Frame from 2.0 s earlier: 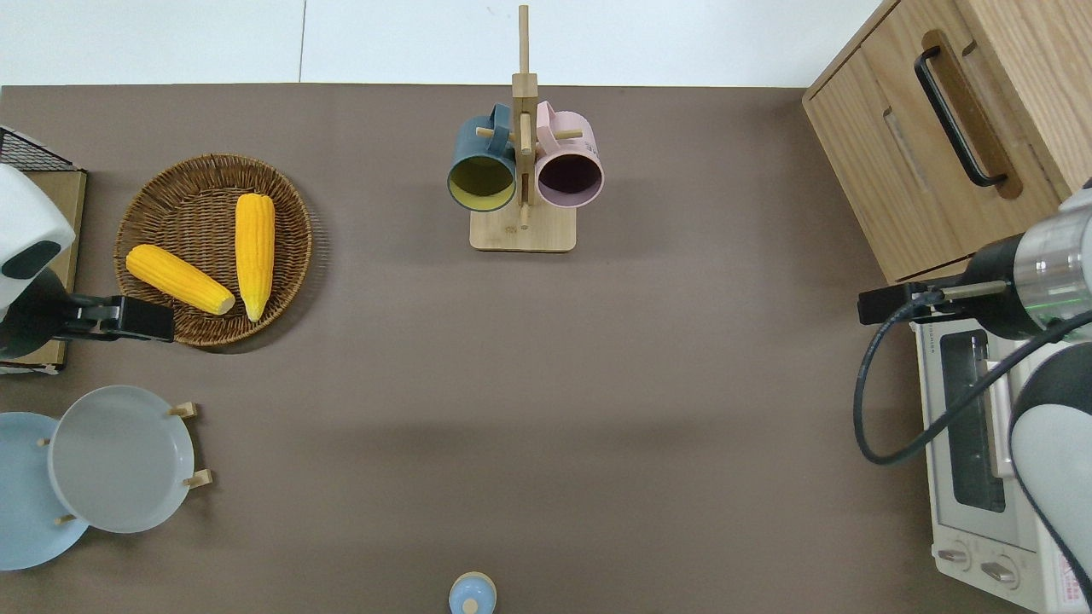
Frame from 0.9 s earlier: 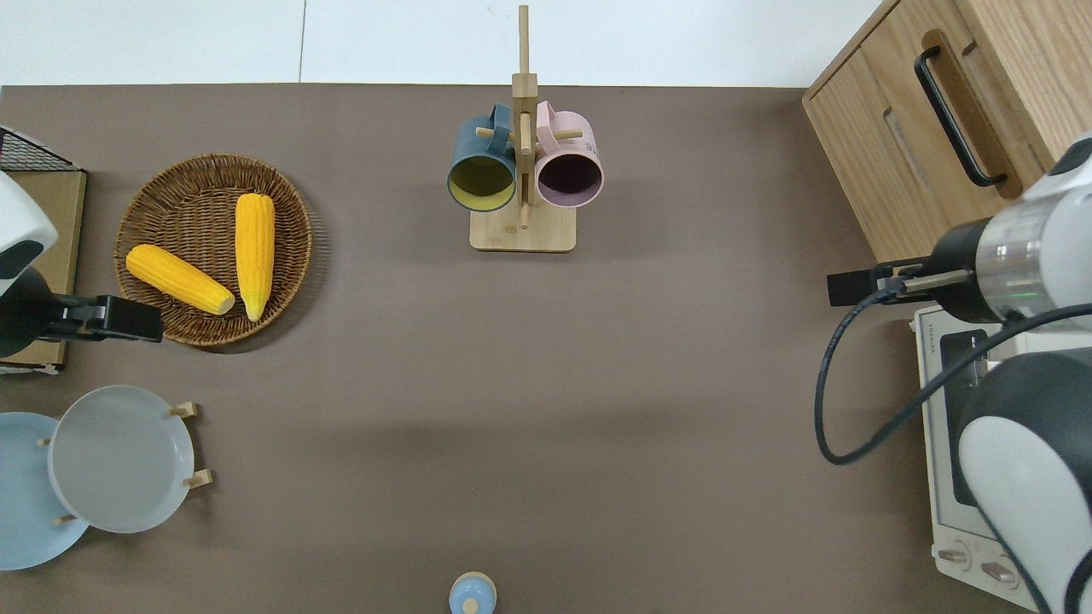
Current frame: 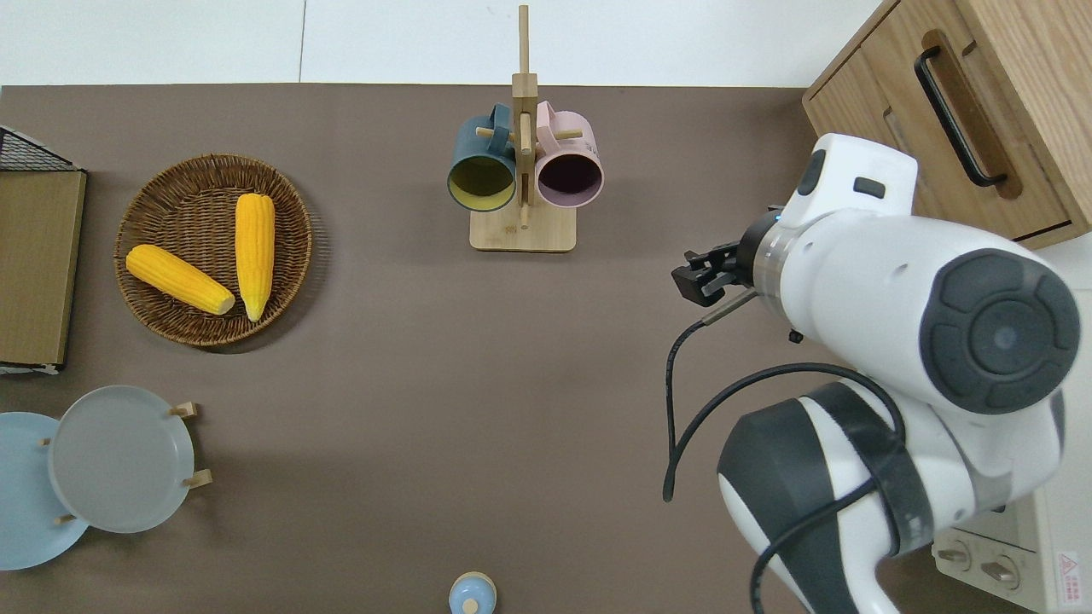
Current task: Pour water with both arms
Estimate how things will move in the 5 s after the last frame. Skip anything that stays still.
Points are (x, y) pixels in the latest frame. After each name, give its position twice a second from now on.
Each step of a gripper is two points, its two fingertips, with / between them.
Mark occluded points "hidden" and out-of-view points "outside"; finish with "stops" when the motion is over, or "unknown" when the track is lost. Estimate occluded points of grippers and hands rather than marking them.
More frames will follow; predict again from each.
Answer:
right gripper: (686, 292)/(679, 273) (655, 277)/(652, 257) (625, 260)/(637, 244) (597, 239)/(620, 228) (590, 218)/(616, 210) (585, 206)/(614, 199) (581, 196)/(611, 189) (577, 186)/(609, 179) stops

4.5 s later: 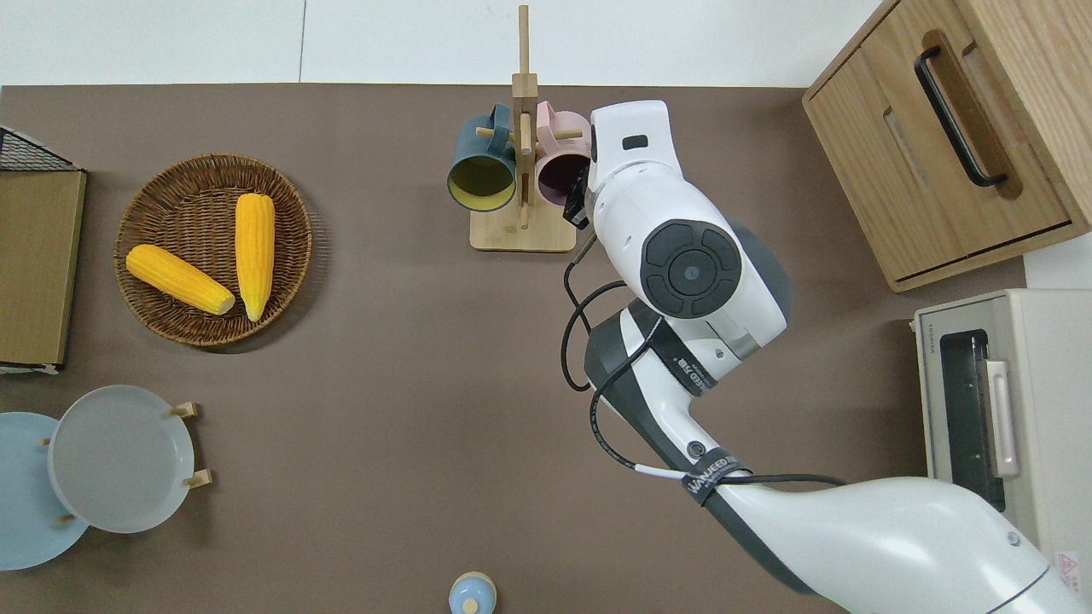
pink mug: (568, 159) (568, 159) (568, 160) (568, 160) (570, 160) (572, 160) (572, 160) (572, 157) (575, 156) (583, 160) (598, 160)
right gripper: (580, 184)/(611, 177) (581, 184)/(607, 179) (582, 183)/(604, 180) (584, 182)/(601, 181) (587, 181)/(602, 180) (589, 181)/(602, 179) (589, 180)/(603, 179) (591, 177)/(604, 175) (594, 176)/(607, 175) (600, 179)/(613, 177) (615, 179)/(628, 177)

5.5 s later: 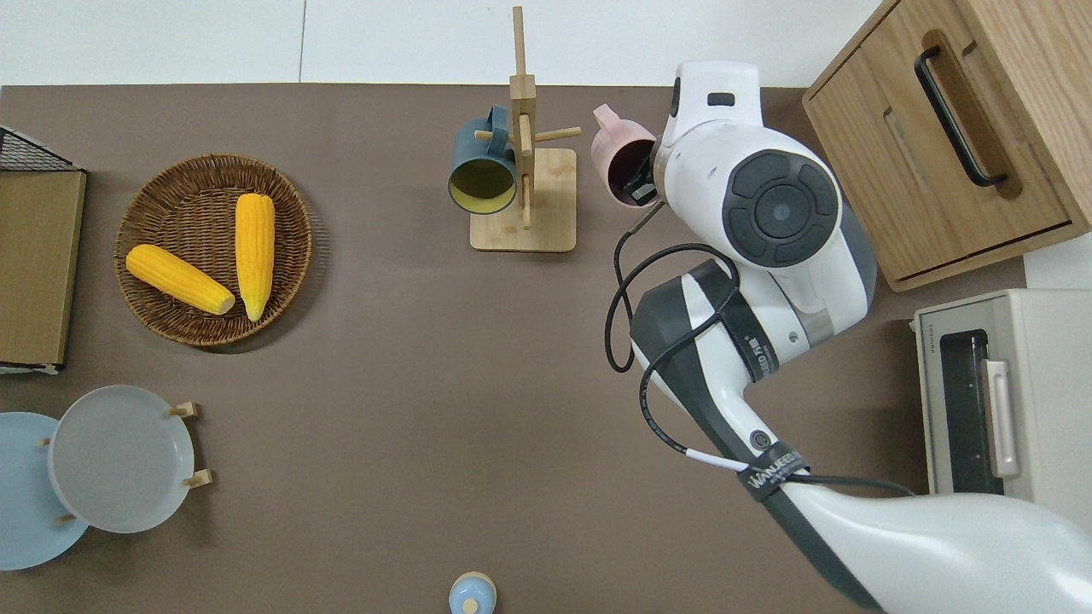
pink mug: (626, 157) (665, 190) (704, 223) (714, 256) (605, 292) (504, 326) (437, 353) (413, 368) (390, 383) (375, 391) (375, 390)
clear water bottle with black base: hidden hidden hidden hidden hidden hidden hidden hidden hidden (109, 385) (129, 400)
left gripper: outside outside outside outside outside outside outside outside outside (114, 402)/(106, 360) (136, 417)/(127, 374)
right gripper: (642, 177)/(655, 176) (682, 205)/(694, 198) (723, 232)/(733, 221) (734, 260)/(743, 245) (624, 291)/(634, 279) (519, 321)/(532, 311) (445, 348)/(461, 340) (419, 364)/(434, 356) (393, 379)/(408, 372) (375, 388)/(391, 381) (375, 387)/(390, 380)

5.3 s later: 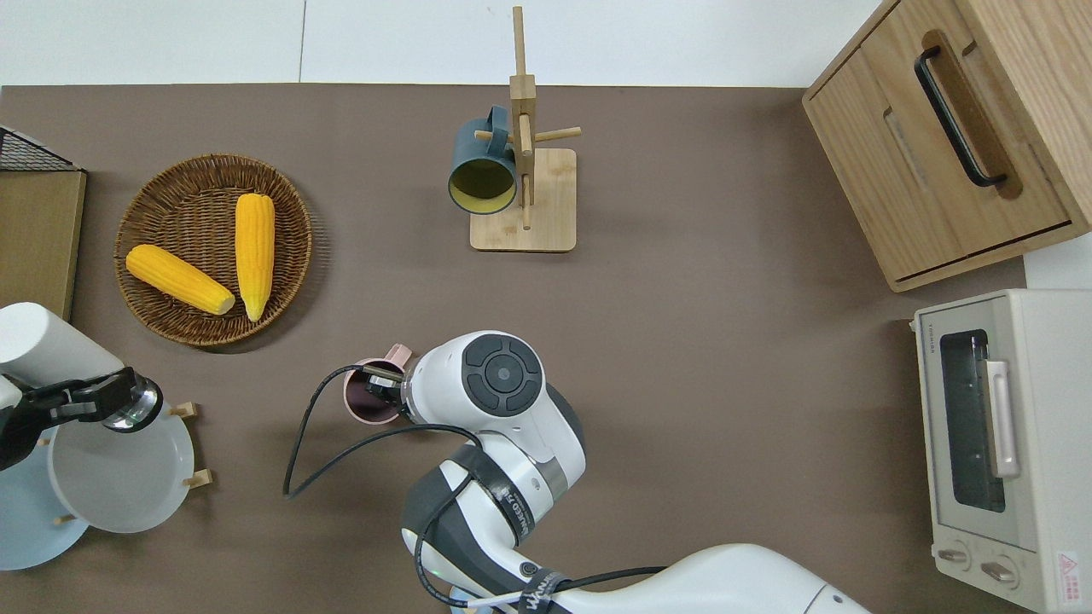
clear water bottle with black base: (128, 401) (151, 406) (175, 412) (200, 421) (225, 432) (256, 444) (274, 460) (292, 476) (305, 490) (307, 496) (317, 491)
left gripper: (135, 418)/(128, 375) (155, 425)/(151, 382) (176, 432)/(173, 388) (200, 441)/(200, 398) (227, 452)/(230, 409) (257, 466)/(267, 424) (275, 480)/(289, 440) (291, 493)/(310, 457) (302, 503)/(327, 471) (298, 499)/(334, 477) (302, 483)/(346, 474)
right gripper: (377, 385)/(392, 379) (372, 382)/(388, 376) (367, 378)/(384, 373) (373, 372)/(391, 362) (386, 363)/(406, 346) (587, 302)/(585, 285) (685, 292)/(681, 275) (775, 285)/(772, 268) (843, 275)/(839, 258) (849, 260)/(846, 243) (853, 257)/(850, 238)

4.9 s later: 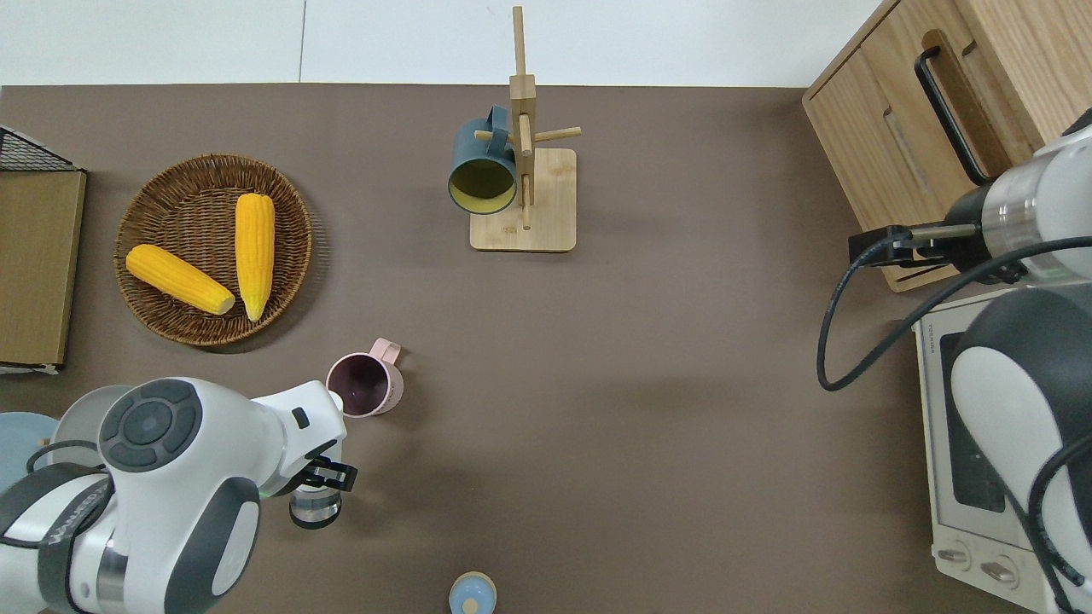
left gripper: (300, 486)/(345, 476) (307, 467)/(353, 465) (306, 460)/(353, 463) (303, 460)/(352, 464) (303, 461)/(352, 464) (307, 463)/(357, 467) (312, 466)/(362, 469) (313, 462)/(363, 465) (315, 461)/(364, 461) (313, 469)/(360, 463) (307, 483)/(344, 465)

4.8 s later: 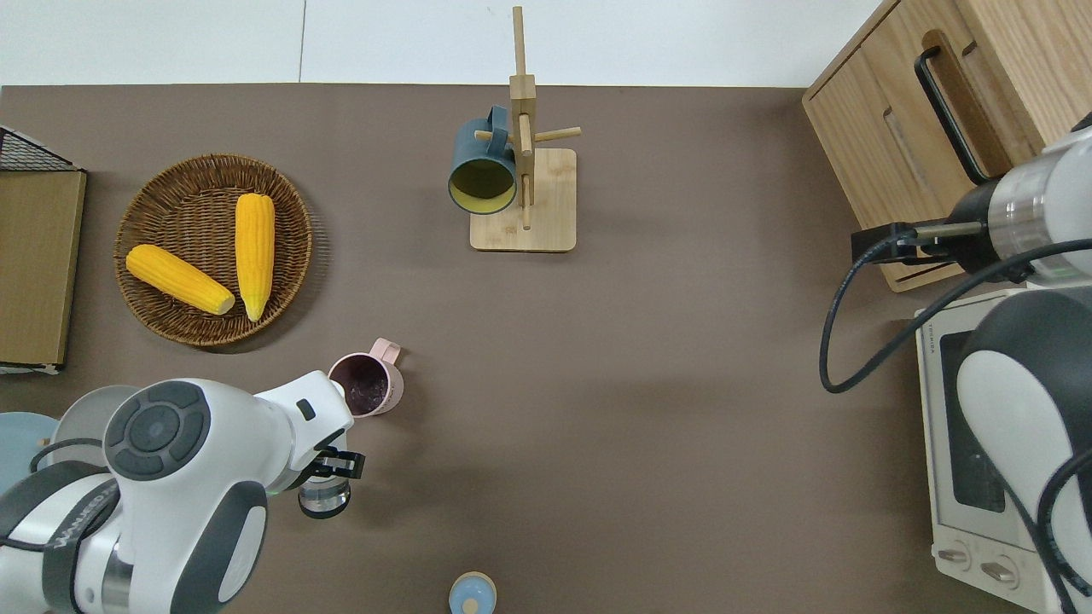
clear water bottle with black base: (324, 484) (306, 482) (260, 438) (232, 371) (119, 303) (9, 251) hidden hidden hidden hidden hidden
left gripper: (311, 478)/(353, 466) (299, 489)/(329, 461) (260, 455)/(275, 414) (232, 388)/(233, 345) (124, 321)/(112, 278) outside outside outside outside outside outside

